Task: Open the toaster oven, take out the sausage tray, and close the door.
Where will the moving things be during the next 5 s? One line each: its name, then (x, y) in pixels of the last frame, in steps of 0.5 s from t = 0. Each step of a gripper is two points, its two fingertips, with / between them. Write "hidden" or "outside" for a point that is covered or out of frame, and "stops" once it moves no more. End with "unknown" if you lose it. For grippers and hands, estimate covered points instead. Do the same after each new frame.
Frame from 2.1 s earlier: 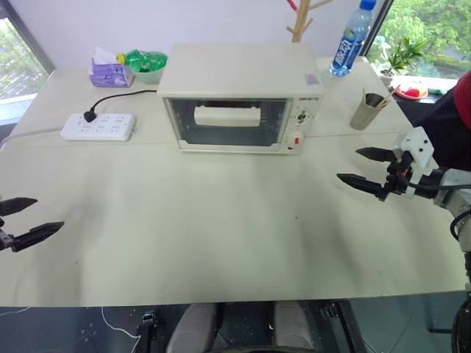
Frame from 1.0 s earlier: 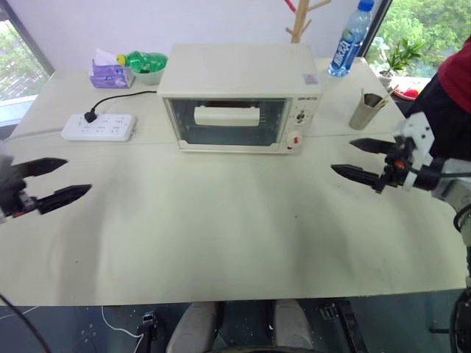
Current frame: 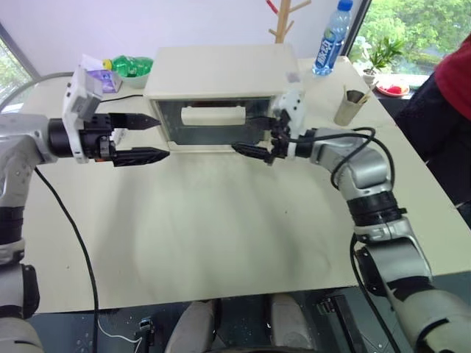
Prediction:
glass oven door with white handle: (215, 124) (212, 130) (208, 140) (208, 145) (210, 147) (213, 165) (217, 176) (217, 174) (217, 175) (213, 176) (209, 176)
ridged metal baking tray: (216, 116) (213, 116) (209, 116) (209, 116) (211, 115) (213, 115) (217, 115) (216, 115) (216, 115) (211, 116) (206, 117)
left gripper: (161, 123)/(170, 153) (158, 112)/(171, 141) (167, 93)/(180, 112) (174, 119)/(176, 122) (180, 129)/(179, 133) (187, 159)/(185, 161) (190, 171)/(190, 175) (166, 142)/(181, 161) (149, 135)/(170, 154) (157, 134)/(178, 155) (162, 134)/(183, 155)
right gripper: (245, 120)/(231, 146) (232, 127)/(217, 155) (227, 143)/(212, 170) (232, 149)/(215, 176) (261, 158)/(243, 184) (293, 155)/(276, 183) (295, 152)/(278, 181) (285, 147)/(267, 174) (250, 136)/(234, 148) (234, 122)/(227, 137) (224, 118)/(221, 131)

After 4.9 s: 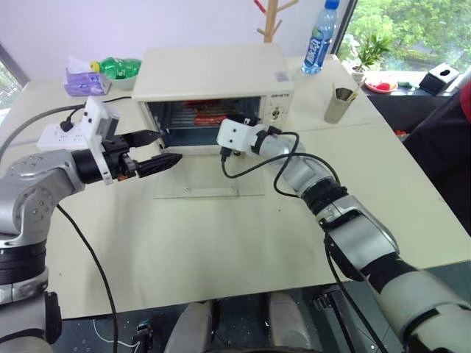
red sausage: (202, 103) (202, 102) (201, 103) (199, 103) (198, 104) (197, 104) (195, 104) (193, 110) stops
red sausage: (213, 120) (213, 119) (211, 119) (210, 119) (209, 119) (207, 119) (206, 123) (205, 131) (205, 128) stops
left gripper: (162, 135)/(183, 155) (162, 133)/(183, 154) (160, 133)/(182, 153) (158, 134)/(181, 153) (157, 131)/(177, 148) (158, 130)/(170, 147) (158, 126)/(169, 145) (158, 125)/(169, 143) (158, 121)/(169, 140) (156, 119)/(168, 139) (156, 118)/(166, 138)
right gripper: (224, 115)/(222, 131) (222, 122)/(220, 132) (219, 123)/(217, 130) (216, 123)/(215, 129) (214, 124)/(213, 128) (213, 124)/(213, 128) (213, 127)/(213, 131) (213, 133)/(213, 139) (210, 120)/(210, 137) (211, 123)/(211, 139) (212, 129)/(212, 142)

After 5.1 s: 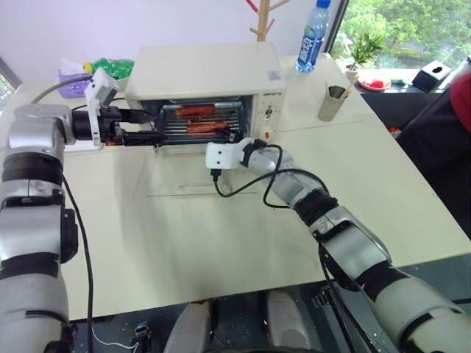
glass oven door with white handle: (202, 174) (201, 175) (200, 174) (202, 175) (205, 176) (206, 175) (211, 175) (214, 175) stops
ridged metal baking tray: (200, 122) (199, 121) (199, 121) (200, 130) (202, 140) (212, 155) (212, 169) (210, 179) stops
red sausage: (195, 111) (194, 110) (194, 109) (195, 117) (197, 128) (198, 141) (198, 154) (196, 162) (198, 158) (202, 162) (206, 170)
red sausage: (207, 127) (205, 124) (206, 121) (209, 130) (212, 141) (219, 155) (222, 167) (220, 176) (222, 176) (227, 179) (228, 183)
left gripper: (156, 118)/(166, 138) (156, 115)/(166, 135) (156, 115)/(166, 135) (159, 118)/(169, 138) (162, 122)/(173, 140) (148, 151)/(152, 162) (162, 192)/(160, 195) (184, 194)/(181, 198) (195, 199)/(192, 202) (202, 201)/(199, 204) (200, 206)/(198, 209)
right gripper: (213, 130)/(212, 143) (211, 126)/(210, 136) (209, 129)/(208, 133) (212, 139)/(213, 143) (216, 151)/(218, 154) (228, 162)/(230, 165) (231, 174)/(234, 176) (230, 182)/(232, 185) (232, 182)/(234, 185) (233, 182)/(235, 185) (246, 173)/(250, 203)

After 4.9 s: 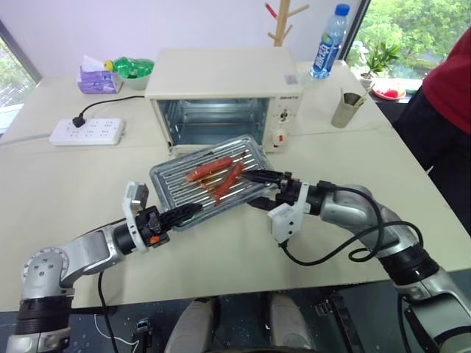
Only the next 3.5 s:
glass oven door with white handle: (217, 175) (217, 175) (219, 175) (221, 175) (220, 138) (219, 123) stops
ridged metal baking tray: (212, 181) (197, 183) (127, 195) (87, 200) (80, 197) (130, 201) (191, 199) (222, 199)
red sausage: (209, 168) (197, 179) (132, 189) (91, 197) (84, 193) (145, 196) (210, 199) (235, 206)
red sausage: (228, 182) (229, 187) (166, 182) (124, 182) (119, 178) (174, 190) (228, 201) (253, 212)
left gripper: (202, 206)/(200, 209) (191, 209)/(189, 211) (139, 218)/(139, 221) (106, 224)/(106, 227) (101, 220)/(101, 223) (141, 224)/(141, 227) (183, 223)/(182, 225) (204, 218)/(202, 221)
right gripper: (240, 174)/(247, 202) (268, 169)/(263, 204) (293, 168)/(280, 188) (280, 177)/(266, 195) (274, 144)/(257, 160) (277, 167)/(267, 190) (305, 186)/(291, 214) (326, 198)/(308, 225)

